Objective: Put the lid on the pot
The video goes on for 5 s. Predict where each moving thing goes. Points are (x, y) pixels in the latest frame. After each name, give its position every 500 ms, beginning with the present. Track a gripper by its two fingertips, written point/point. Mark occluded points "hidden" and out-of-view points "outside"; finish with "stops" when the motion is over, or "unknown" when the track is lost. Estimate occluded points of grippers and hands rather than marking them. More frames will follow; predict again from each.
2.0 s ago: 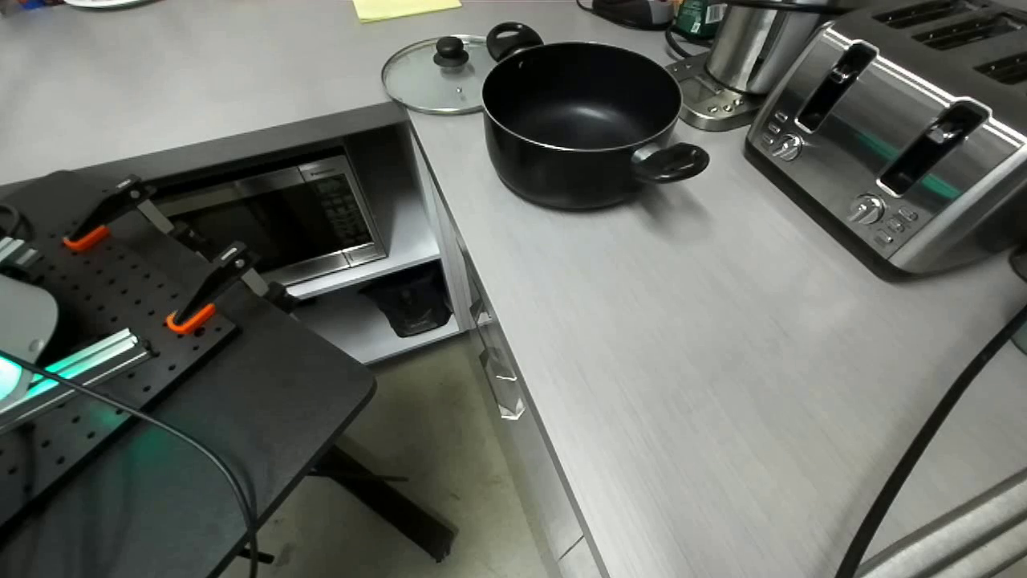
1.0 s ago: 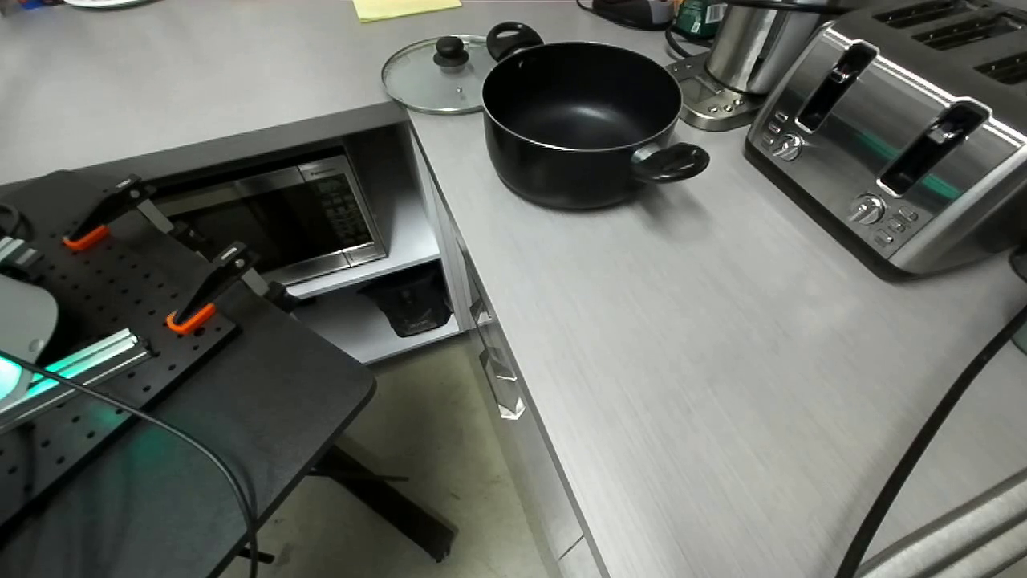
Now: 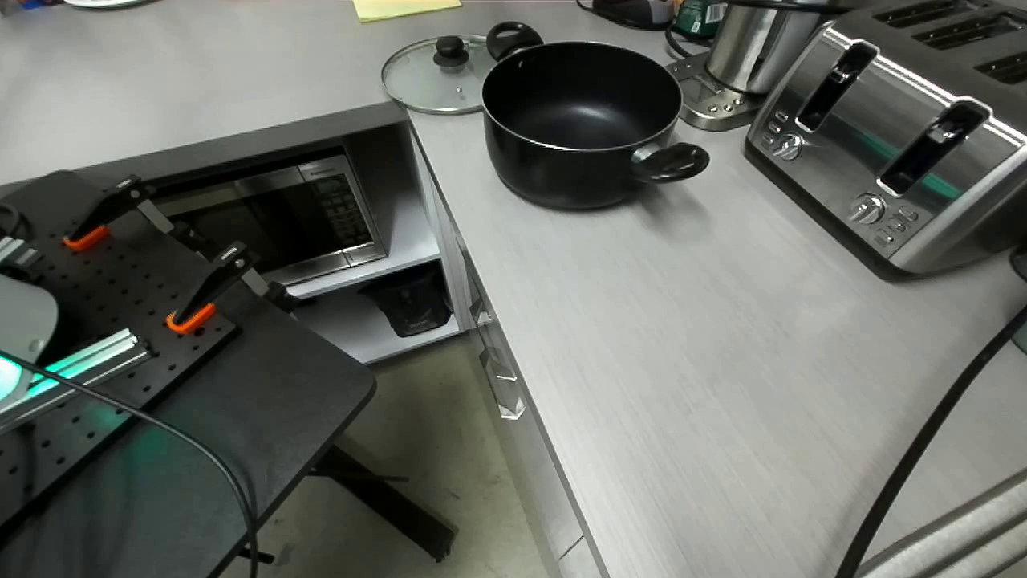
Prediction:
glass lid with black knob: (444, 74) (444, 74) (444, 74) (444, 74) (444, 74) (444, 74) (444, 71) (443, 68) (428, 34) (417, 0) (455, 6)
black robot gripper: outside outside (435, 5)/(457, 22) (438, 20)/(460, 38) (442, 42)/(461, 58) (444, 49)/(459, 60) (444, 47)/(457, 56) (443, 44)/(456, 53) outside outside outside

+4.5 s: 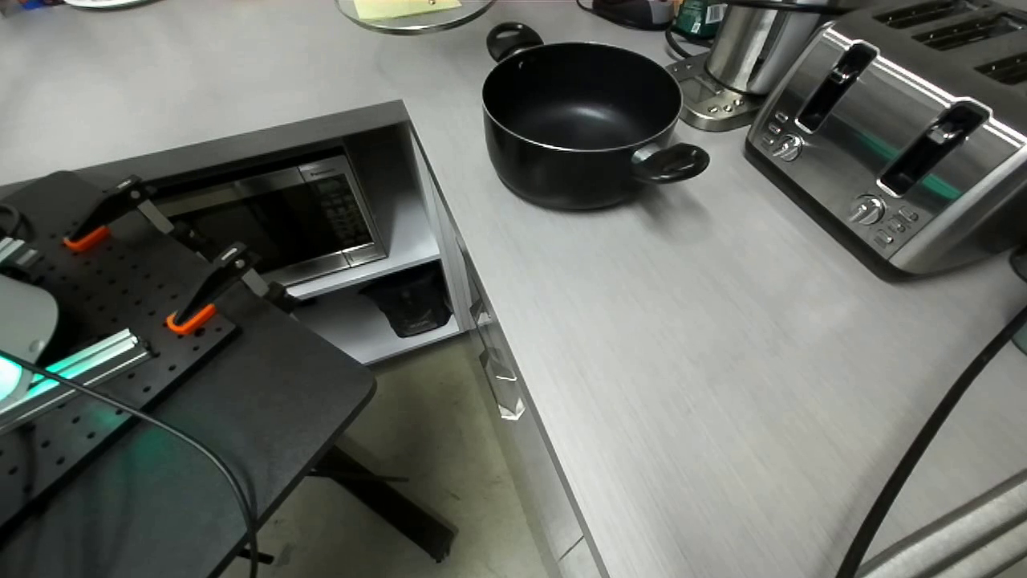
glass lid with black knob: (414, 0) (453, 6) (492, 12) (529, 19) (552, 34) (574, 50) (590, 62) (586, 66) (580, 75) stops
black robot gripper: outside outside outside outside outside outside (582, 26)/(587, 39) (580, 32)/(583, 45) (575, 44)/(578, 57) stops

